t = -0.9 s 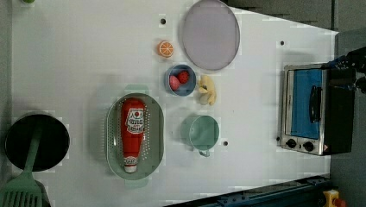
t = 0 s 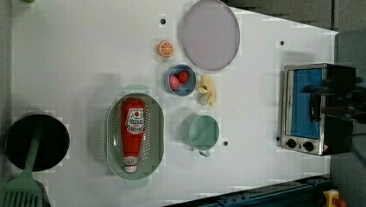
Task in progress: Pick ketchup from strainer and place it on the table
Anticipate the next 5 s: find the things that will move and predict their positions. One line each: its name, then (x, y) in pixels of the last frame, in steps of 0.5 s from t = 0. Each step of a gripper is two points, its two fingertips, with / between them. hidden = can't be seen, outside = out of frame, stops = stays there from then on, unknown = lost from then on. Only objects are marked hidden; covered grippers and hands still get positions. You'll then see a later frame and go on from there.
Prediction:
red ketchup bottle: (133, 132) (133, 132) (133, 132) (133, 132) (132, 132) (131, 131) (141, 138) (164, 136) (212, 106) (264, 82) (281, 93)
black robot gripper: (303, 90)/(316, 98) (229, 108)/(243, 115) (155, 126)/(171, 131) (129, 127)/(147, 128) (122, 125)/(143, 125) (121, 123)/(141, 124) (131, 128)/(151, 131) (152, 124)/(175, 127) (201, 94)/(225, 97) (256, 71)/(277, 76) (276, 83)/(293, 90)

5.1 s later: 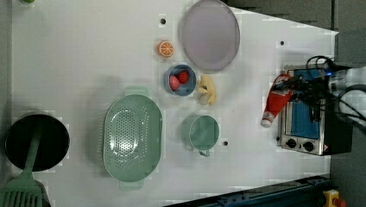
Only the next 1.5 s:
red ketchup bottle: (278, 98) (246, 105) (234, 109) (233, 109)
black robot gripper: (273, 87)/(289, 94) (240, 96)/(256, 104) (237, 97)/(253, 109) (292, 73)/(310, 91)

